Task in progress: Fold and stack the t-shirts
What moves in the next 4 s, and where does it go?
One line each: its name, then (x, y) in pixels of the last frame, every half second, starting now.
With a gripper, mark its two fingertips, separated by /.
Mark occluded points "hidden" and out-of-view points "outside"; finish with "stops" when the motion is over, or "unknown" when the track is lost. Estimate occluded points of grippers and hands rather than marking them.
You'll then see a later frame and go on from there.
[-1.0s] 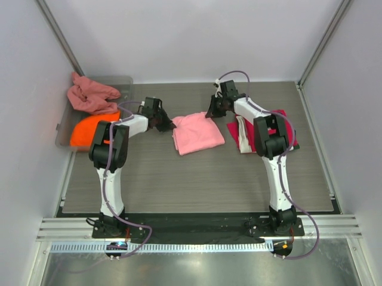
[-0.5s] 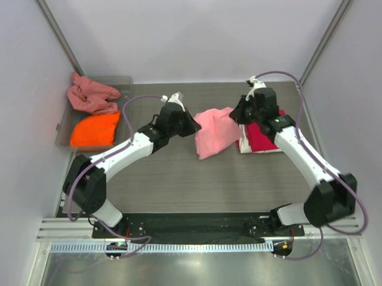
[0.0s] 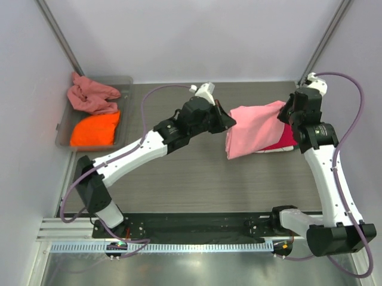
folded pink t-shirt: (254, 129) (274, 130) (276, 125) (272, 124) (272, 125) (272, 125) (282, 123) (285, 123) (285, 123)
stack of red and white t-shirts: (264, 132) (264, 132) (264, 132) (264, 132) (264, 132) (264, 132) (275, 131) (278, 130) (278, 130)
robot's left gripper: (235, 122)/(235, 122) (257, 125)/(258, 125) (257, 111)/(258, 111) (224, 119)/(237, 111) (197, 111)/(213, 105) (172, 136)/(190, 132) (163, 141)/(181, 136) (152, 153)/(171, 150) (147, 160)/(166, 157)
robot's right gripper: (284, 110)/(284, 110) (303, 110)/(303, 110) (297, 108)/(297, 108) (283, 103)/(298, 114) (248, 111)/(254, 113) (232, 138)/(235, 139) (246, 137)/(249, 137) (221, 136)/(240, 136) (223, 160)/(240, 159)

